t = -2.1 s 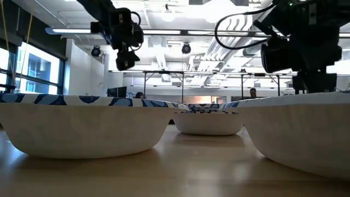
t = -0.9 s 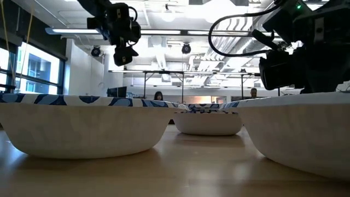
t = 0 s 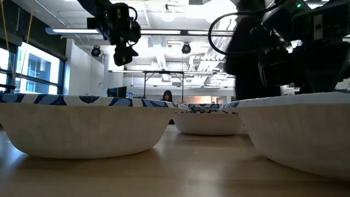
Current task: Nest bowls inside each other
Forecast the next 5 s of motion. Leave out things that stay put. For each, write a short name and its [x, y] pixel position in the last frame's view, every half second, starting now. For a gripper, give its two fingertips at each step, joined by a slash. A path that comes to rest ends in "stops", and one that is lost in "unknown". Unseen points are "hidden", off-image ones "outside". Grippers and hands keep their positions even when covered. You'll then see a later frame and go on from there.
blue-patterned paper bowl: [312, 134] [312, 134] [312, 136] [305, 115] [286, 40] [242, 44] [217, 86] [217, 102] [217, 109] [220, 113] [223, 114]
stack of paper bowls: [209, 119] [209, 119] [209, 119] [209, 119] [209, 119] [209, 119] [209, 119] [209, 119] [210, 119] [214, 119] [219, 119]
robot's right gripper: [319, 98]/[319, 116] [327, 110]/[327, 127] [322, 110]/[322, 120] [315, 94]/[315, 95] [300, 60]/[300, 61] [251, 63]/[251, 64] [242, 81]/[242, 82] [240, 94]/[241, 94] [232, 93]/[235, 99] [235, 95]/[245, 110] [246, 79]/[254, 94]

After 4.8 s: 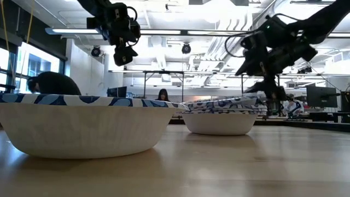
robot's left gripper: [136, 54]/[135, 42] [137, 55]/[136, 43] [137, 54]/[136, 42] [146, 50]/[146, 37] stops
robot's right gripper: [235, 77]/[243, 93] [271, 91]/[282, 106] [339, 73]/[345, 94] outside outside outside outside outside outside outside outside

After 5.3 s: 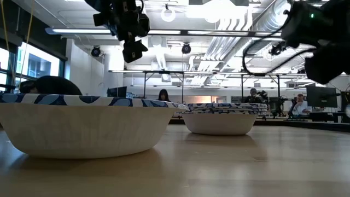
blue-patterned paper bowl: [223, 116] [223, 116] [223, 116] [223, 116] [223, 116] [220, 116] [215, 116] [213, 116] stops
stack of paper bowls: [219, 119] [219, 119] [219, 119] [219, 119] [219, 119] [217, 119] [213, 119] [211, 119] stops
blue-patterned paper bowl: hidden [331, 92] [296, 47] [248, 70] [229, 87] [224, 97] [218, 101] [216, 101] [215, 103] [213, 108] [212, 111]
robot's right gripper: outside outside [318, 44]/[318, 44] [274, 57]/[274, 57] [260, 68]/[260, 68] [257, 82]/[257, 82] [248, 85]/[248, 85] [245, 82]/[248, 86] [242, 81]/[249, 89] [242, 86]/[249, 94] [247, 82]/[252, 88]

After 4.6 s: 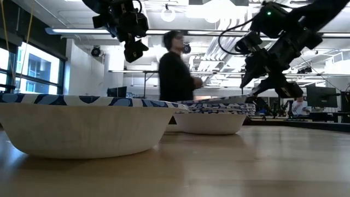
robot's left gripper: [147, 49]/[145, 37] [147, 49]/[145, 37] [139, 49]/[136, 36] [132, 49]/[129, 34] [122, 49]/[117, 33] [108, 79]/[102, 62] [112, 94]/[108, 76] [119, 102]/[115, 83] [109, 112]/[104, 93] [112, 116]/[108, 99] [111, 117]/[107, 99]
robot's right gripper: [241, 88]/[248, 96] [245, 77]/[249, 82] [241, 60]/[240, 67] [224, 28]/[221, 38] [221, 17]/[218, 27] [219, 16]/[216, 26] outside/[220, 6] outside outside stops

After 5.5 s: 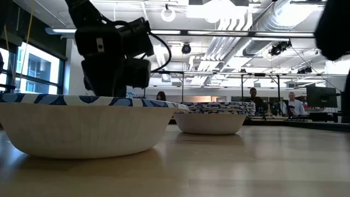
blue-patterned paper bowl: [85, 125] [81, 124] [87, 115] [116, 73] [172, 69] [198, 77] [203, 91] [208, 105] [211, 111] stops
robot's left gripper: [111, 124]/[107, 106] [109, 116]/[108, 113] [109, 112]/[109, 112] [131, 86]/[131, 86] [164, 70]/[164, 70] [181, 76]/[181, 76] [190, 95]/[190, 95] [187, 100]/[193, 92] [153, 106]/[157, 97] [117, 88]/[110, 74] [54, 106]/[44, 91]

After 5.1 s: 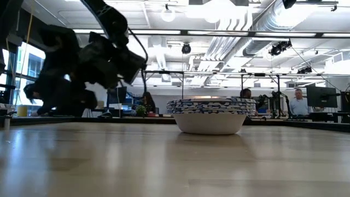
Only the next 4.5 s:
blue-patterned paper bowl: [3, 111] [3, 111] [3, 111] [3, 111] [3, 111] [4, 112] [19, 110] [43, 106] [67, 101] [138, 71]
robot's left gripper: [45, 107]/[34, 91] [20, 109]/[7, 91] [8, 114]/outside [11, 117]/outside [4, 117]/outside outside outside [13, 95]/[13, 95] [93, 66]/[93, 66] [132, 48]/[132, 48]
robot's right gripper: outside outside outside outside outside outside outside outside outside outside/[258, 6]

